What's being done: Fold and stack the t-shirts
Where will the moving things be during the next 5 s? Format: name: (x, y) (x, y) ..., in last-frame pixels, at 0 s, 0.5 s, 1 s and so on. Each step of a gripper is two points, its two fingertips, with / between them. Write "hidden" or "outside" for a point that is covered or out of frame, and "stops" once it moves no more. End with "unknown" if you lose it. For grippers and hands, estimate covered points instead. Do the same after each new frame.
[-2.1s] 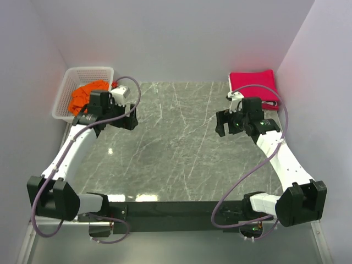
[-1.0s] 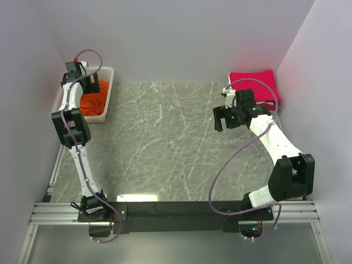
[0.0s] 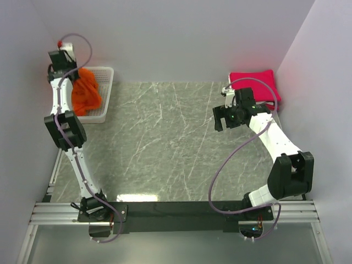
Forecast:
orange t-shirt: (84, 94) (117, 41) (167, 105) (172, 144) (173, 144) (176, 142) (182, 136) (185, 136) (185, 136) (184, 134) (182, 133)
robot's left gripper: (76, 74)/(76, 74) (111, 23)/(111, 23) (130, 96)/(144, 100) (144, 137)/(152, 147) (149, 148)/(155, 159) (158, 146)/(158, 146) (155, 127)/(157, 129) (161, 150)/(165, 154) (161, 157)/(163, 159) (158, 153)/(161, 155) (161, 151)/(161, 151)
robot's right gripper: (216, 128)/(232, 124) (219, 125)/(235, 121) (230, 124)/(246, 122) (205, 143)/(215, 141) (190, 156)/(197, 156) (196, 150)/(196, 150) (211, 122)/(211, 122) (219, 128)/(224, 128) (203, 152)/(208, 148) (193, 154)/(194, 153) (202, 137)/(202, 137)

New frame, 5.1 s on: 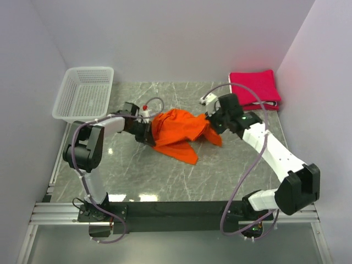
orange t-shirt: (181, 132) (180, 130) (182, 130) (184, 129) (185, 122) (188, 109) (189, 98) (186, 82) (187, 58) (186, 75) (182, 101)
robot's left gripper: (156, 145)/(156, 145) (145, 120)/(150, 121) (156, 151)/(161, 152) (164, 159)/(167, 159) (156, 147)/(156, 147) (116, 89)/(116, 89) (94, 62)/(94, 62) (109, 54)/(109, 54) (102, 13)/(102, 13) (118, 101)/(118, 101) (119, 118)/(119, 118)
robot's right gripper: (211, 127)/(211, 127) (219, 121)/(219, 121) (220, 118)/(220, 118) (219, 118)/(219, 118) (225, 118)/(225, 118) (254, 85)/(254, 85) (283, 59)/(283, 59) (265, 46)/(265, 46) outside (234, 80)/(234, 80) (237, 104)/(237, 104)

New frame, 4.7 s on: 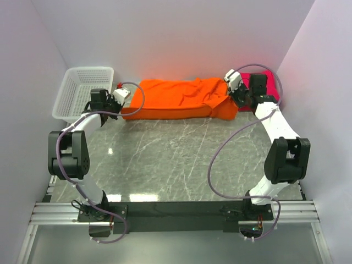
orange t-shirt: (183, 100) (181, 108) (179, 132) (179, 132) (179, 141) (179, 145) stops
robot's left gripper: (120, 110)/(120, 110) (118, 139)/(118, 139) (115, 158)/(116, 164) (121, 133)/(124, 136) (120, 142)/(121, 144) (118, 142)/(120, 145) (121, 112)/(126, 115) stops
robot's right gripper: (233, 98)/(233, 98) (235, 129)/(235, 129) (228, 153)/(231, 143) (218, 134)/(220, 133) (223, 151)/(224, 150) (222, 138)/(225, 136) (217, 102)/(221, 101) (210, 94)/(221, 92) (208, 99)/(217, 96) (209, 104)/(215, 102) (211, 107)/(221, 104)

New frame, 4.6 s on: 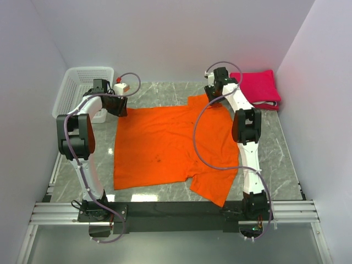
robot's left gripper: (122, 112)/(127, 115) (122, 112)/(127, 114) (123, 109)/(128, 112) (126, 104)/(131, 106) (134, 109)/(134, 109) (151, 122)/(153, 126) (142, 112)/(146, 117) (149, 123)/(152, 128) (149, 125)/(151, 127) (143, 117)/(143, 117) (148, 123)/(151, 126)
robot's right gripper: (211, 105)/(216, 104) (213, 107)/(221, 104) (219, 107)/(219, 107) (220, 106)/(220, 106) (221, 106)/(221, 106) (221, 106)/(221, 106) (221, 106)/(221, 106) (221, 104)/(221, 104) stops

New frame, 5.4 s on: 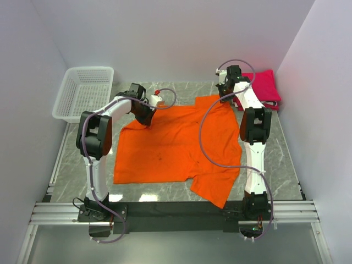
robot's left gripper: (150, 125)/(150, 125) (149, 125)/(150, 126) (142, 114)/(142, 114) (127, 103)/(127, 103) (126, 102)/(126, 102) (118, 107)/(118, 107) (121, 132)/(121, 132) (119, 125)/(121, 129) (119, 123)/(123, 127) (121, 115)/(124, 119) (151, 108)/(154, 113)
robot's right gripper: (221, 102)/(221, 102) (221, 102)/(221, 102) (222, 100)/(222, 100) (223, 92)/(223, 92) (223, 93)/(223, 93) (224, 97)/(224, 97) (223, 120)/(223, 120) (223, 105)/(228, 102) (223, 117)/(228, 116) (225, 116)/(225, 116) (224, 136)/(224, 136)

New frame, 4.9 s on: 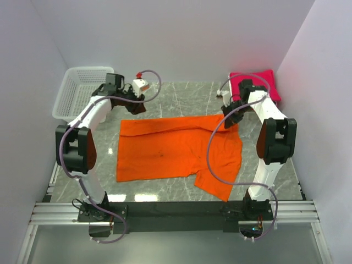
orange t-shirt: (184, 151) (184, 151) (184, 151) (184, 151) (184, 152) (183, 152) (181, 149) (180, 142) stops
robot's left gripper: (143, 106)/(146, 111) (164, 120)/(166, 124) (152, 119)/(155, 123) (141, 120)/(145, 124) (138, 122)/(141, 125) (134, 125)/(138, 128) (129, 125)/(133, 127) (127, 116)/(131, 117) (122, 112)/(127, 116) (117, 148)/(120, 153) (115, 155)/(118, 160)
robot's right gripper: (225, 128)/(225, 128) (223, 139)/(225, 137) (207, 125)/(213, 123) (204, 126)/(206, 125) (204, 139)/(204, 139) (207, 135)/(209, 134) (224, 126)/(226, 125) (226, 116)/(230, 115) (228, 123)/(235, 118) (230, 162)/(234, 155) (230, 162)/(233, 156)

